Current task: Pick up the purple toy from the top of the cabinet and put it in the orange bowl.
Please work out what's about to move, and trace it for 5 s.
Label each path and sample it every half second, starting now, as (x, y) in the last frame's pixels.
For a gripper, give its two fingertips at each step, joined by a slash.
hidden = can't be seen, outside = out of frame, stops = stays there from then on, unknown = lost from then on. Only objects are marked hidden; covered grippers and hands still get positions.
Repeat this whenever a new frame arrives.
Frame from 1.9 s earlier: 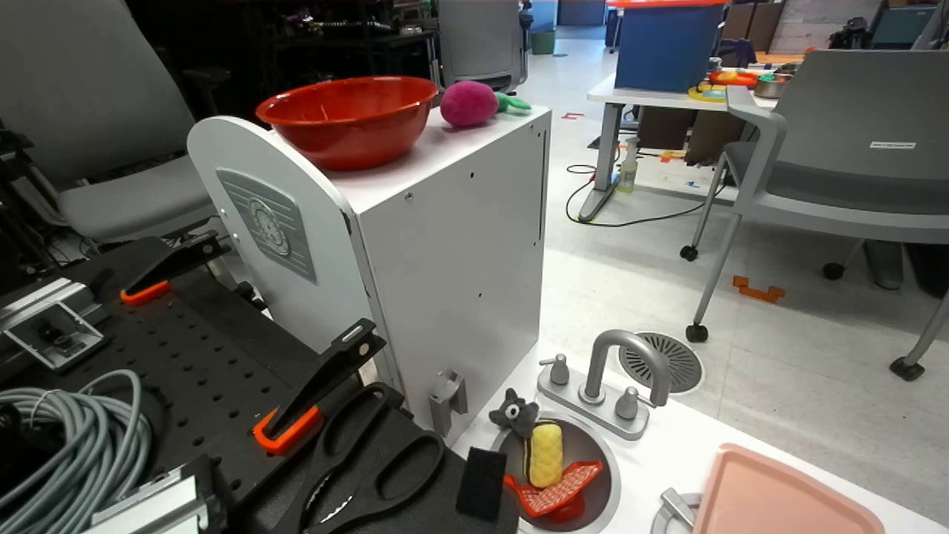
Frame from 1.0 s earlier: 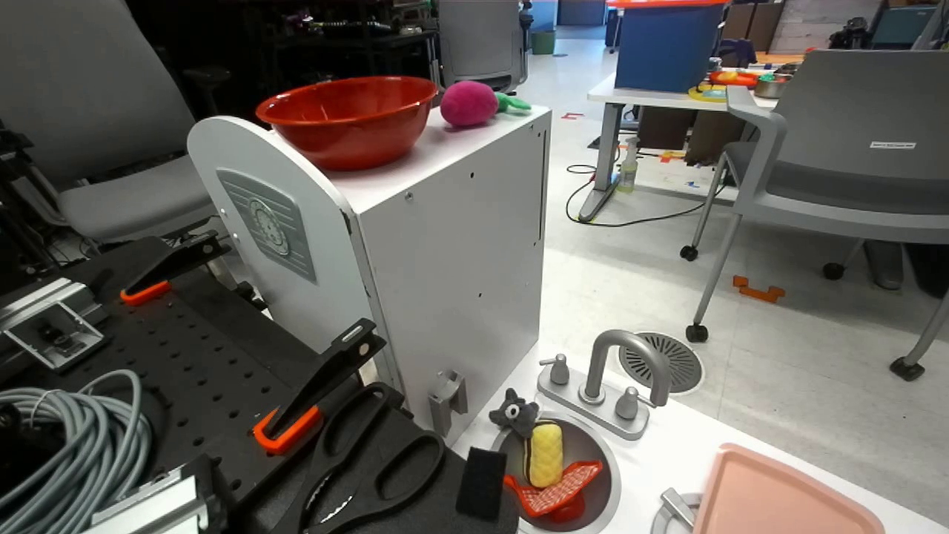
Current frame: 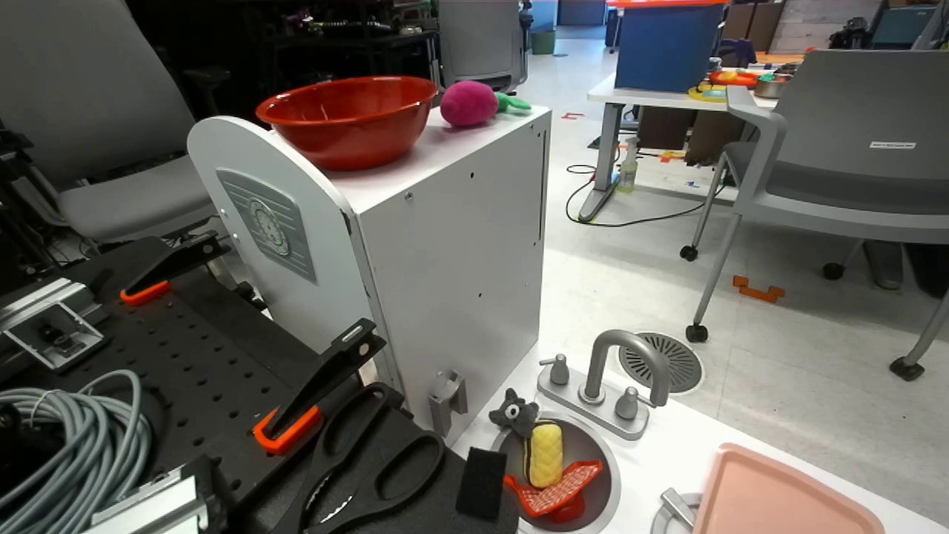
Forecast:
black robot gripper: outside outside outside outside outside outside outside (285, 25)/(372, 33) (266, 48)/(355, 57) (262, 53)/(352, 62) (262, 56)/(350, 65)

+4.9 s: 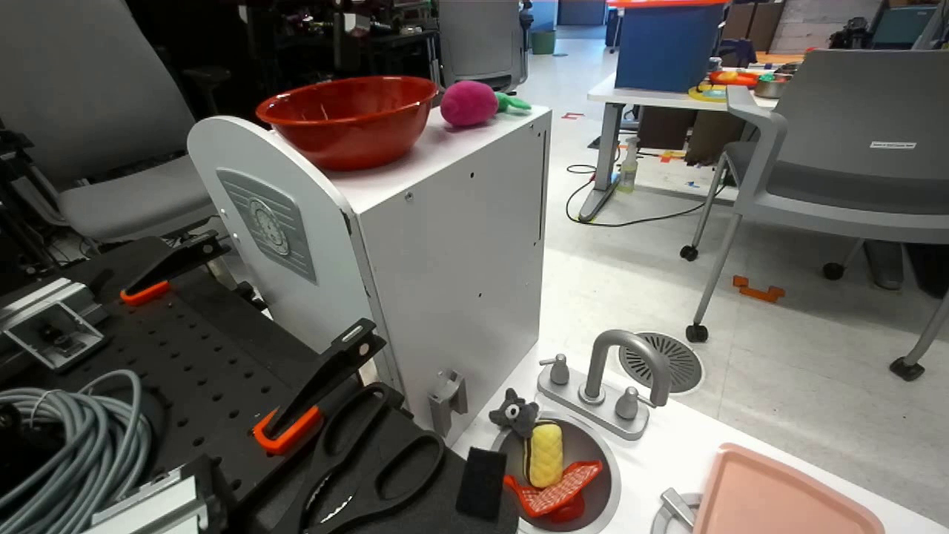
black robot gripper: (261, 56)/(348, 65) (272, 51)/(358, 61) (301, 37)/(378, 46) (303, 43)/(378, 52) (286, 61)/(367, 70) (282, 61)/(363, 71) (277, 63)/(359, 72) (268, 67)/(351, 77) (284, 89)/(359, 101) (306, 96)/(374, 106) (310, 92)/(379, 103)

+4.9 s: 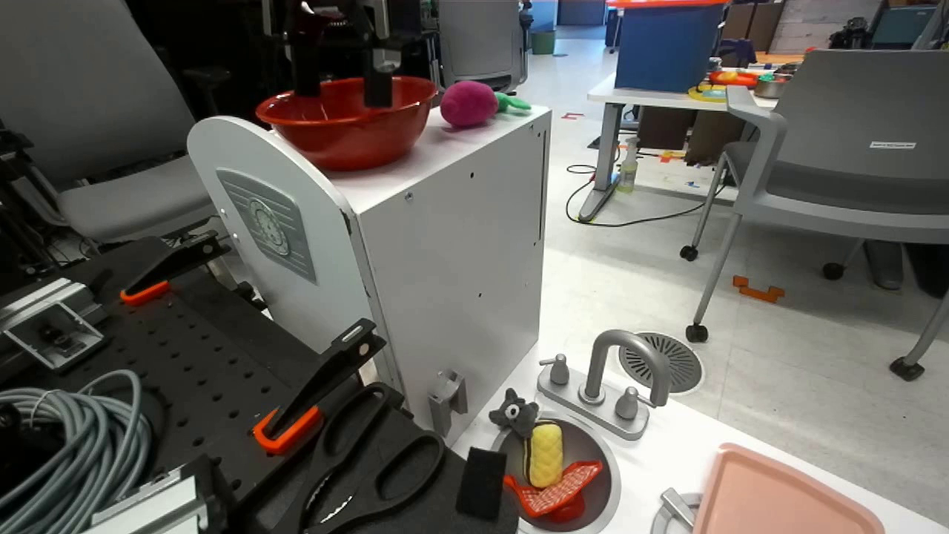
black robot gripper: (308, 95)/(377, 105) (313, 85)/(385, 95) (299, 66)/(379, 75) (281, 78)/(364, 88) (282, 90)/(359, 101) (286, 100)/(360, 112) (288, 102)/(362, 113) (290, 104)/(363, 114) (292, 111)/(362, 123) (299, 119)/(357, 129) (308, 125)/(346, 132)

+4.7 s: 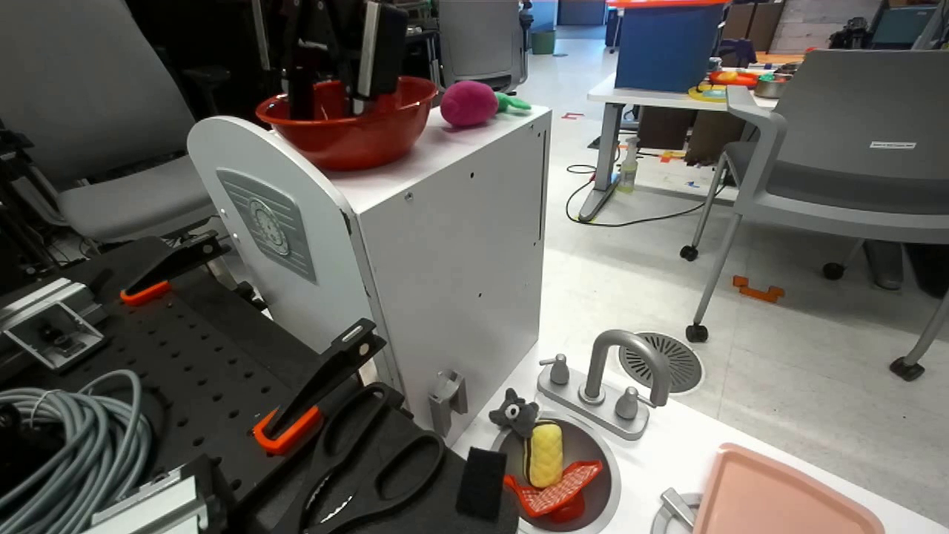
black robot gripper: (304, 123)/(353, 132) (311, 127)/(340, 132) (318, 130)/(328, 132) (317, 125)/(334, 128) (314, 118)/(344, 123) (310, 112)/(357, 121) (305, 108)/(375, 121) (322, 101)/(393, 117) (331, 90)/(404, 110) (322, 84)/(396, 102) (311, 82)/(385, 98)

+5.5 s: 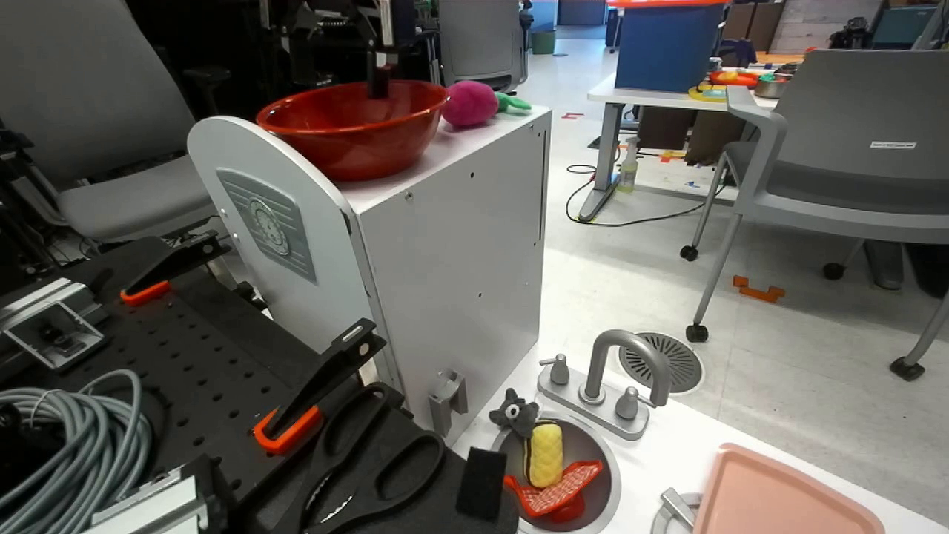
black robot gripper: (302, 82)/(377, 96) (301, 57)/(382, 70) (298, 18)/(381, 28) outside outside outside outside outside outside outside outside

